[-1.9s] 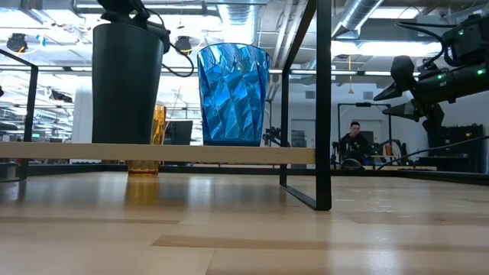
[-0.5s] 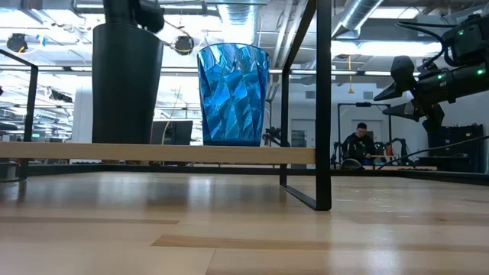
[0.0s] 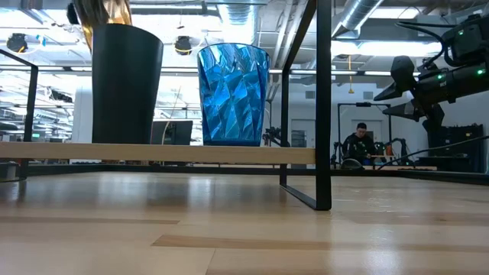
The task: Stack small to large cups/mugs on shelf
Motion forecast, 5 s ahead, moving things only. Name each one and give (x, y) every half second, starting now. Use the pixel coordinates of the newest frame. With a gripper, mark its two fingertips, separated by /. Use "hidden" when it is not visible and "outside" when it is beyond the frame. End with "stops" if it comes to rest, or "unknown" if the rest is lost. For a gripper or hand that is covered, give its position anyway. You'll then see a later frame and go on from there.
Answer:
amber faceted cup: (106, 21) (76, 32) (54, 51) (33, 70) (27, 75) (31, 71) (28, 70) (23, 69) (20, 68) (19, 68) (23, 68)
robot's left gripper: (105, 36)/(105, 36) (78, 15)/(78, 15) (33, 43)/(33, 43) (30, 66)/(30, 66) (36, 64)/(36, 64) (37, 62)/(37, 62) (31, 61)/(31, 61) (26, 61)/(26, 60) (26, 61)/(25, 58) (39, 64)/(38, 61) (45, 61)/(45, 59)

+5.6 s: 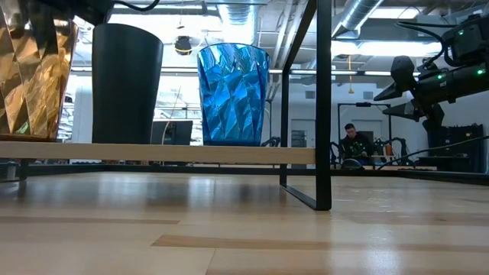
robot's left gripper: (39, 59)/(38, 56) (31, 58)/(30, 55) (20, 54)/(18, 51) (23, 56)/(21, 51) (21, 57)/(17, 45) (83, 18)/(81, 6) (99, 1)/outside (102, 0)/outside (93, 14)/(94, 9) (101, 12)/(100, 7) (110, 23)/(108, 18)
robot's right gripper: (374, 99)/(383, 112) (374, 99)/(383, 112) (374, 99)/(383, 112) (374, 99)/(383, 112) (374, 99)/(383, 112) (374, 99)/(383, 112) (374, 74)/(380, 87) (369, 26)/(373, 38) (367, 29)/(374, 39) (352, 32)/(359, 42) (345, 40)/(352, 49)

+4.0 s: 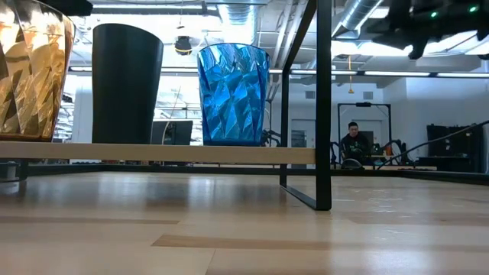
robot's left gripper: (93, 14)/(94, 9) (101, 12)/(100, 7) (110, 23)/(108, 18) (94, 12)/(95, 10) (97, 36)/(98, 35) (86, 30)/(87, 28) outside (79, 29)/(81, 27) (14, 28)/(24, 31) (29, 21)/(38, 21) (78, 26)/(85, 23)
robot's right gripper: (367, 29)/(374, 39) (352, 32)/(359, 42) (345, 40)/(352, 49) (352, 31)/(358, 41) (347, 29)/(353, 39) (345, 28)/(350, 38) (345, 29)/(351, 40) (345, 29)/(350, 40) (345, 29)/(351, 40) (344, 33)/(350, 43) (343, 36)/(350, 46)

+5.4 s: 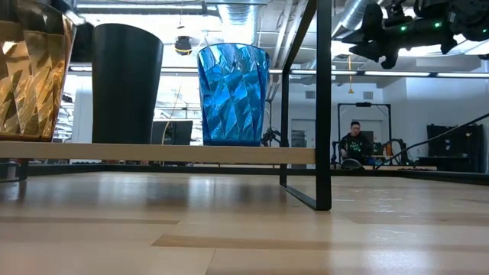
robot's left gripper: (96, 58)/(104, 56) (109, 76)/(116, 74) (110, 91)/(118, 90) (111, 92)/(118, 91) (110, 96)/(117, 96) (108, 100)/(116, 100) (108, 100)/(116, 100) (110, 113)/(118, 113) (109, 107)/(117, 106) (111, 93)/(118, 92) (114, 93)/(121, 92)
robot's right gripper: (343, 41)/(349, 50) (343, 41)/(349, 50) (342, 44)/(349, 53) (363, 71)/(370, 78) (370, 74)/(376, 80) (377, 85)/(381, 91) (387, 115)/(392, 120) (387, 123)/(393, 128) (387, 127)/(393, 133) stops

